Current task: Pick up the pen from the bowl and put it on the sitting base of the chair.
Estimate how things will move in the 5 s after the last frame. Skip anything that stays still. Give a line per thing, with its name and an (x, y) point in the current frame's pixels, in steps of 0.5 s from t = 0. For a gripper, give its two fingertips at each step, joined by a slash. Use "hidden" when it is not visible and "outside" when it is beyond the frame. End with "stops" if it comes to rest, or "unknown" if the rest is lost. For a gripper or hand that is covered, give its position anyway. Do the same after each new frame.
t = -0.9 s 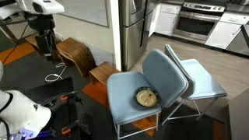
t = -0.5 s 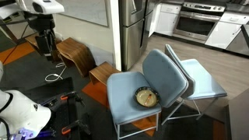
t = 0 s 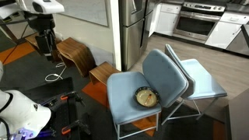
gripper: (53, 60)/(55, 50) (75, 56)/(74, 47) (114, 62)/(107, 54) (133, 75)/(124, 67) (135, 77)/(126, 69) (136, 77)/(127, 69) (147, 84)/(137, 78) (153, 94)/(143, 89) (153, 97)/(143, 92) (152, 100)/(142, 95) (150, 103)/(142, 99)

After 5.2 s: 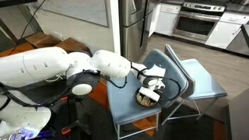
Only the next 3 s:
orange pen: (148, 100) (147, 100) (148, 98) (147, 92) (139, 89) (124, 85) (121, 87)
gripper: (150, 104)/(143, 100) (147, 104)/(145, 103) (147, 102)/(146, 101) (146, 97)/(145, 96) (138, 91)/(137, 91) (122, 89)/(121, 89) (121, 91)/(120, 90)

